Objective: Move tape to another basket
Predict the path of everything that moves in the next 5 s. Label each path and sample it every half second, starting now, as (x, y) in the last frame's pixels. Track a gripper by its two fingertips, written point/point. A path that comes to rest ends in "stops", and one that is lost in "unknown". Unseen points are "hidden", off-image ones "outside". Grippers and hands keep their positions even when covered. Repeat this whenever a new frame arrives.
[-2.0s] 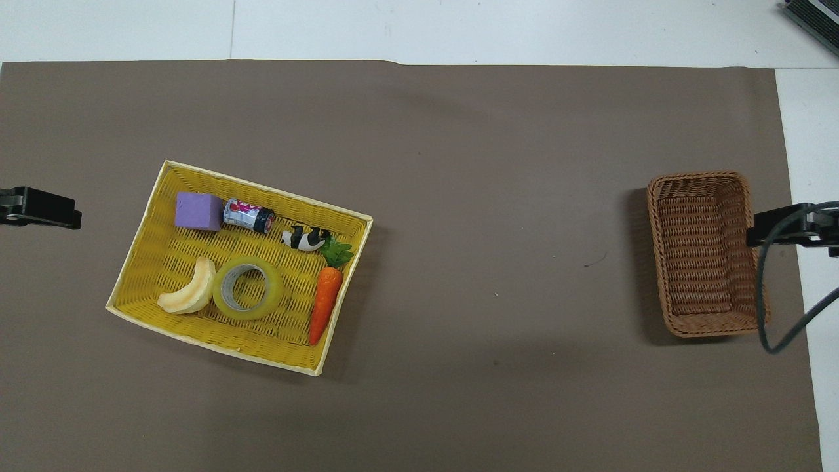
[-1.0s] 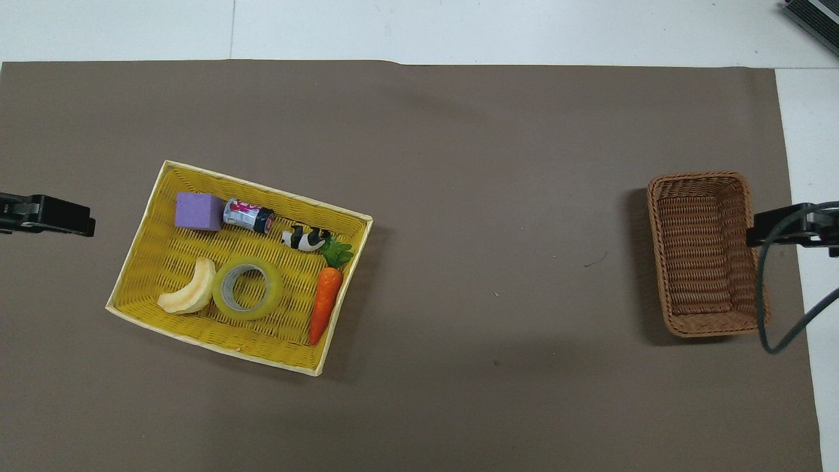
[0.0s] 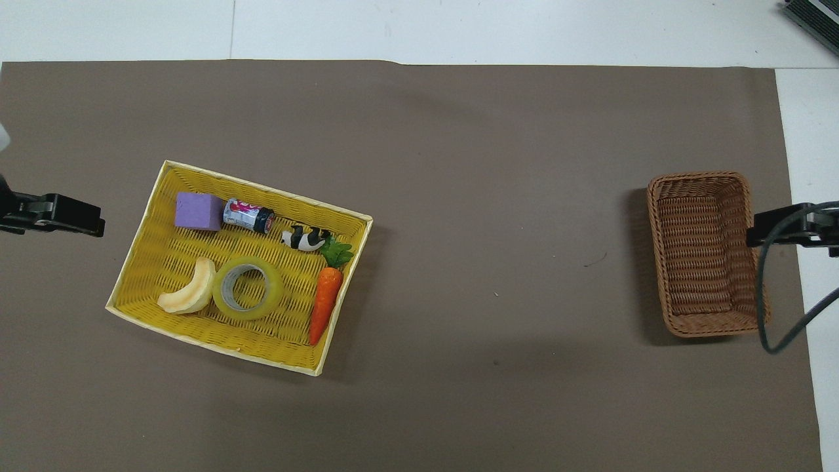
yellow tape roll: (248, 287) (248, 287) (248, 287) (248, 287) (256, 295) (244, 285) (212, 265) (224, 252) (310, 252) (400, 266) (458, 273)
robot's left gripper: (95, 227)/(20, 225) (138, 235)/(72, 233) (210, 261)/(161, 255) (244, 291)/(211, 285) (241, 292)/(227, 290) (227, 285)/(216, 283) (189, 259)/(175, 257) (193, 254)/(179, 254) (284, 252)/(270, 254) (382, 266)/(368, 268) (441, 269)/(427, 271)
robot's right gripper: (830, 247)/(754, 237) (830, 247)/(754, 237) (830, 247)/(754, 237) (830, 247)/(754, 237) (830, 247)/(754, 237) (830, 247)/(755, 237) (811, 236)/(738, 231) (745, 216)/(681, 218) (647, 237)/(598, 235) (579, 256)/(537, 251) (542, 267)/(508, 263)

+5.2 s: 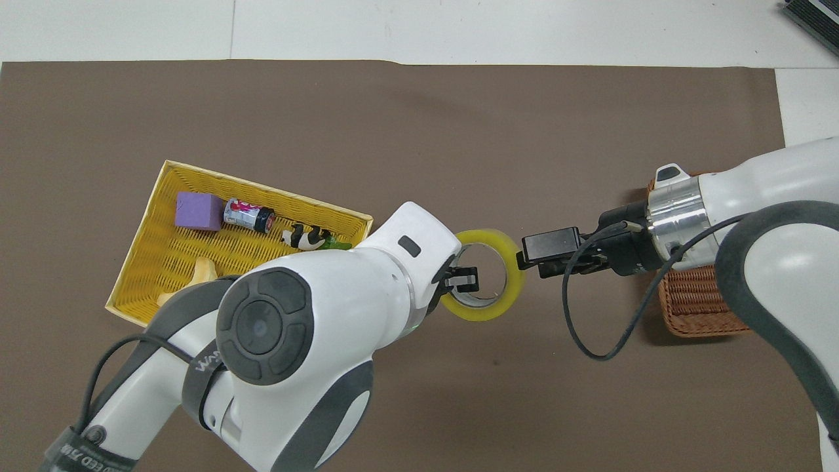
yellow tape roll: (480, 274) (504, 277) (519, 268) (529, 264) (550, 262) (604, 262) (709, 268) (745, 247) (739, 230) (730, 237) (714, 245)
robot's left gripper: (454, 272)/(439, 273) (476, 276)/(461, 276) (492, 267)/(477, 268) (509, 263)/(473, 268) (498, 257)/(436, 273) (389, 212)/(335, 236) (295, 172)/(243, 200) (232, 176)/(176, 190) (133, 213)/(68, 211) (95, 233)/(24, 226) (97, 233)/(25, 229)
robot's right gripper: (538, 270)/(506, 264) (532, 263)/(505, 251) (525, 262)/(507, 256) (516, 262)/(511, 260) (519, 261)/(519, 261) (580, 262)/(580, 262) (697, 277)/(697, 277) (716, 244)/(716, 244) (715, 238)/(715, 238) (706, 244)/(706, 244) (718, 243)/(688, 256)

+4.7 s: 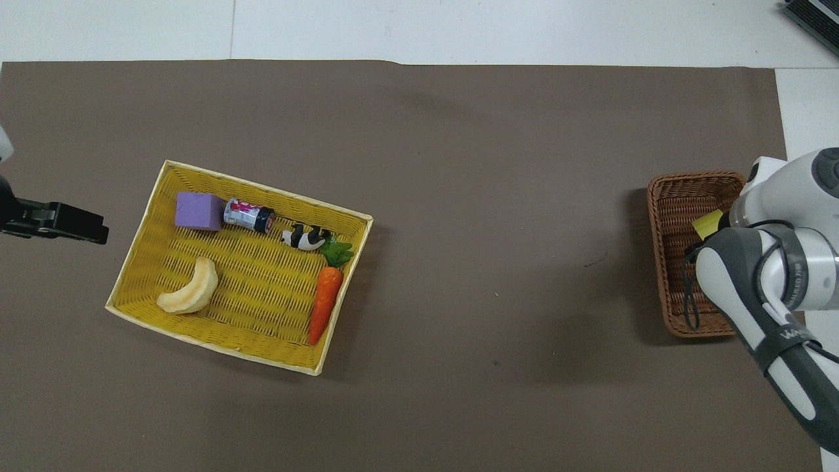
yellow tape roll: (724, 241) (706, 250) (694, 259) stops
robot's left gripper: (99, 234)/(28, 229) (87, 233)/(14, 229) (84, 233)/(9, 228) stops
robot's right gripper: (708, 247)/(698, 251) (725, 240)/(683, 258) (720, 233)/(671, 245) (706, 228)/(652, 232) (680, 235)/(623, 229) (729, 219)/(666, 210) (823, 224)/(752, 211) outside/(774, 217) outside/(777, 219) (838, 237)/(768, 226) (823, 228)/(749, 223)

